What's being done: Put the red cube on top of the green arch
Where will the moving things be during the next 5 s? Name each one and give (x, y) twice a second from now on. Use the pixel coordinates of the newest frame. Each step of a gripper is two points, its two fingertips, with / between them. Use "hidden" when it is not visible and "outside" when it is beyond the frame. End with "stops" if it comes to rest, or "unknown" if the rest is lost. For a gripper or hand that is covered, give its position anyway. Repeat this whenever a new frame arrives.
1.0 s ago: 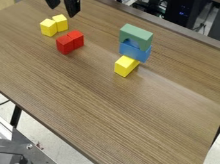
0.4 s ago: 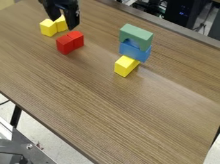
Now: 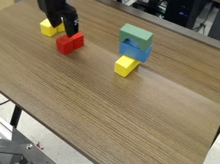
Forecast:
red cube: (76, 39) (76, 39) (76, 40) (77, 41) (78, 41) (83, 31) (82, 21) (89, 11) (104, 11) (117, 14) (121, 16)
black robot gripper: (56, 26)/(71, 36) (59, 29)/(72, 39) (64, 33)/(76, 43) (66, 35)/(78, 45) (67, 36)/(78, 46) (72, 29)/(83, 35) (71, 19)/(82, 24) (77, 10)/(90, 15) (91, 10)/(106, 15) (104, 12)/(120, 17) (108, 15)/(124, 20)

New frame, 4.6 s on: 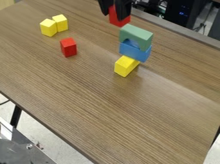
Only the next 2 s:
red cube: (120, 15) (121, 16) (123, 17) (126, 18) (127, 18)
black robot gripper: (107, 14)/(122, 19) (108, 15)/(125, 20) (111, 16)/(127, 21) (114, 18)/(130, 23) (115, 18)/(131, 23)

